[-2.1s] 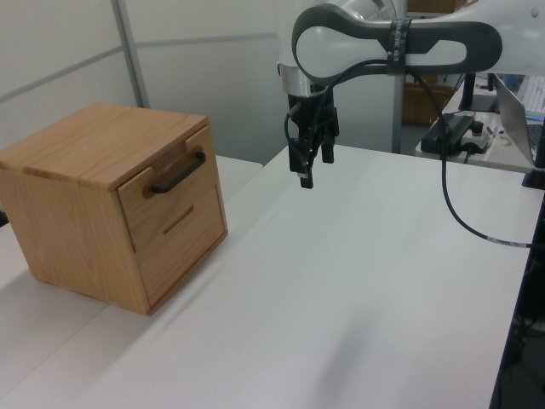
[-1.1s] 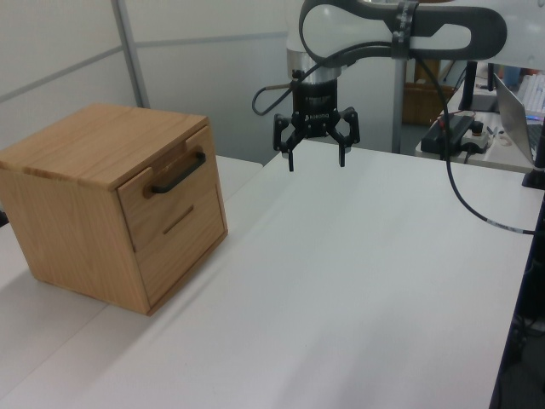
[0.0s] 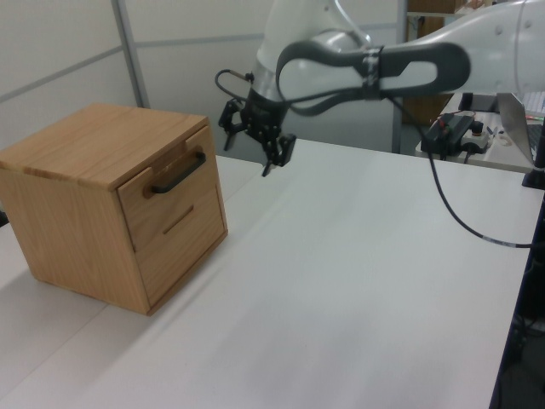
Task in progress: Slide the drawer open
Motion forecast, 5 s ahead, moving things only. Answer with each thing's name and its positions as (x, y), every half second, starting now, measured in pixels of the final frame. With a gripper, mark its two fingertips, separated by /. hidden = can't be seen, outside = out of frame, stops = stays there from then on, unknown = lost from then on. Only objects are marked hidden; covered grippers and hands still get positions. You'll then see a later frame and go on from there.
wooden drawer with black handle: (124, 174) (124, 174) (124, 174) (124, 174) (128, 175) (135, 176) (141, 177) (139, 177) stops
gripper: (264, 174)/(230, 150) (221, 180)/(195, 149) (203, 189)/(181, 157) (186, 179)/(176, 164) (184, 179)/(179, 173) (199, 183)/(194, 178) (214, 180)/(208, 174) (212, 174)/(207, 169) (209, 185)/(195, 171) (213, 187)/(188, 163) (201, 185)/(193, 177)

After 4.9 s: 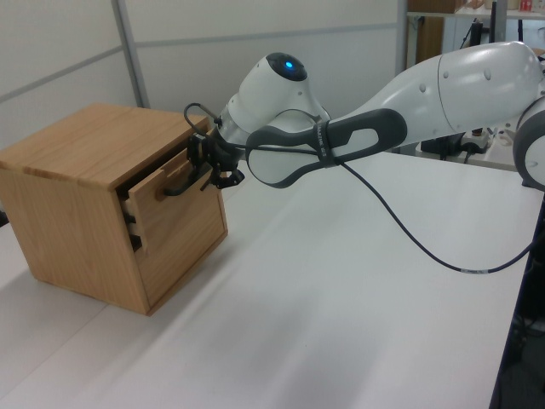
wooden drawer with black handle: (135, 176) (138, 177) (155, 181) (181, 187) (200, 191) (210, 193) stops
gripper: (204, 188)/(192, 177) (201, 183)/(196, 178) (222, 188)/(216, 184) (251, 199)/(245, 195) (276, 205)/(270, 202) (288, 192)/(283, 190) (301, 185)/(276, 176) (336, 168)/(289, 169) (341, 165)/(301, 181) (337, 162)/(305, 184) (333, 172)/(307, 194)

